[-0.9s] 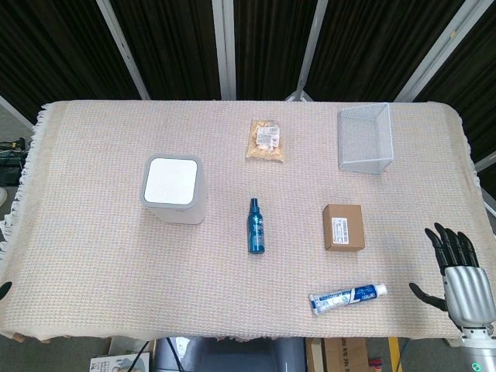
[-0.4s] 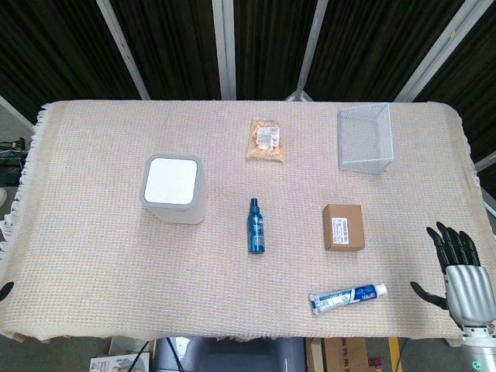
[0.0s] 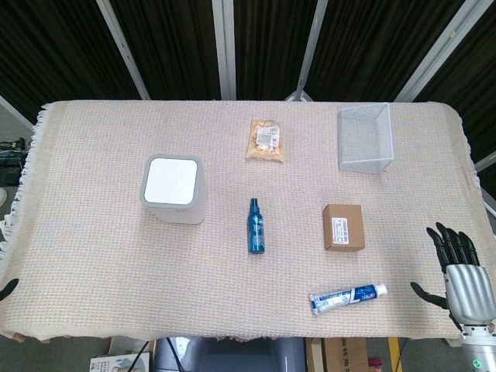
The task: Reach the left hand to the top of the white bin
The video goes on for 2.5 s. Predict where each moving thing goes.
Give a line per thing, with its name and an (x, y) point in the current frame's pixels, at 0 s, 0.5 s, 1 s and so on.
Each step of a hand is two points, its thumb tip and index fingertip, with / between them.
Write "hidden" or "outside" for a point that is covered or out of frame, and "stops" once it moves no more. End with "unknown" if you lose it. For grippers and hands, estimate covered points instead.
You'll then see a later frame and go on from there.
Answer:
left robot hand: (17, 281)/(0, 227) (48, 233)/(53, 199) (111, 211)/(125, 184) (150, 214)/(165, 191) (156, 217)/(171, 196) (158, 219)/(171, 197)

